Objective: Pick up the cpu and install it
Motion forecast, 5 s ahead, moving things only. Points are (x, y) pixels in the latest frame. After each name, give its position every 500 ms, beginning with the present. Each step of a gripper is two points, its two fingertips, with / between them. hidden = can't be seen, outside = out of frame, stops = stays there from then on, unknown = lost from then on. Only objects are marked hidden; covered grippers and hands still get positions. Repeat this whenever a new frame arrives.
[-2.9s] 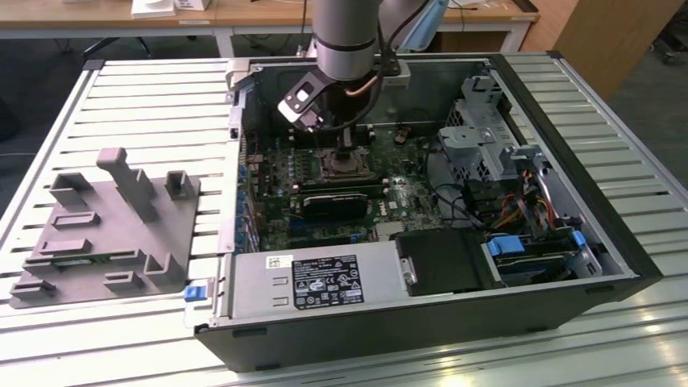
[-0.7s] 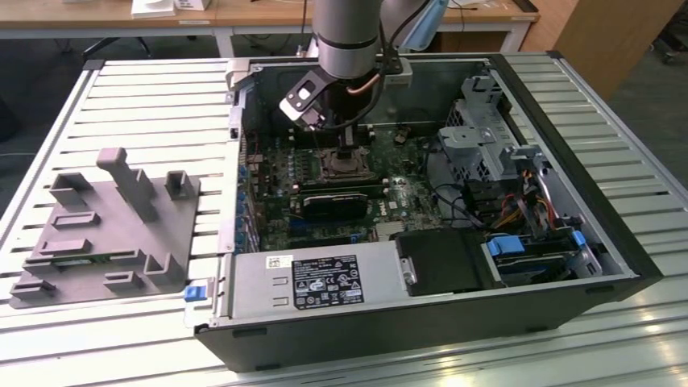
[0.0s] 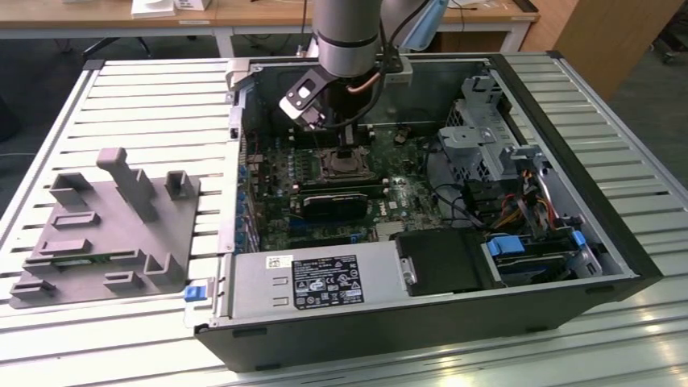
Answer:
robot gripper: (344, 158)/(344, 154) (344, 157)/(344, 153) (344, 157)/(344, 152) (344, 155)/(344, 151) (344, 153)/(344, 148) (345, 147)/(345, 143) (345, 143)/(345, 138) (345, 138)/(345, 133) (346, 133)/(346, 129) stops

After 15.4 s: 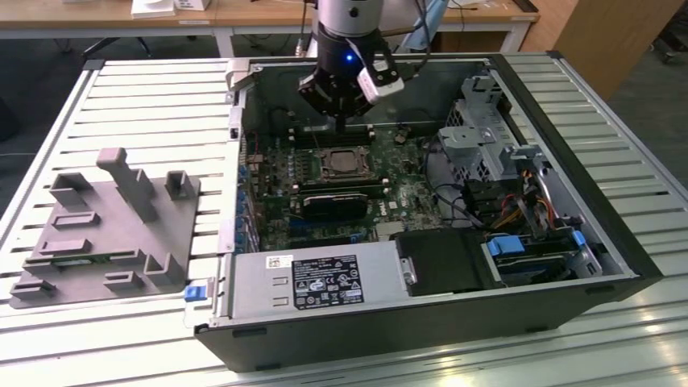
robot gripper: (342, 132)/(338, 132) (339, 132)/(334, 132) (337, 132)/(332, 132) (333, 132)/(329, 132) (323, 133)/(319, 133) (314, 134)/(310, 134) (307, 134)/(303, 134) stops

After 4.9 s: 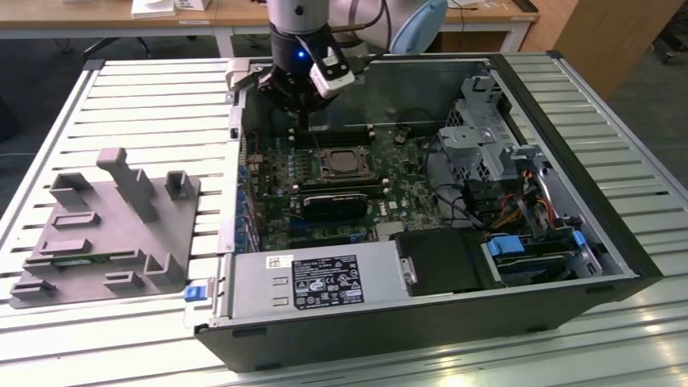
metal CPU socket lever: (315, 139) (316, 138) (317, 137) (319, 137) (321, 137) (324, 137) (336, 140) stops
robot gripper: (306, 130)/(302, 130) (308, 130)/(304, 130) (311, 130)/(307, 130) (315, 130)/(311, 130) (318, 130)/(314, 130) (320, 130)/(315, 130) (322, 129)/(318, 129) (324, 127)/(319, 127) (325, 126)/(321, 126) (326, 129)/(322, 129) (328, 131)/(324, 131)

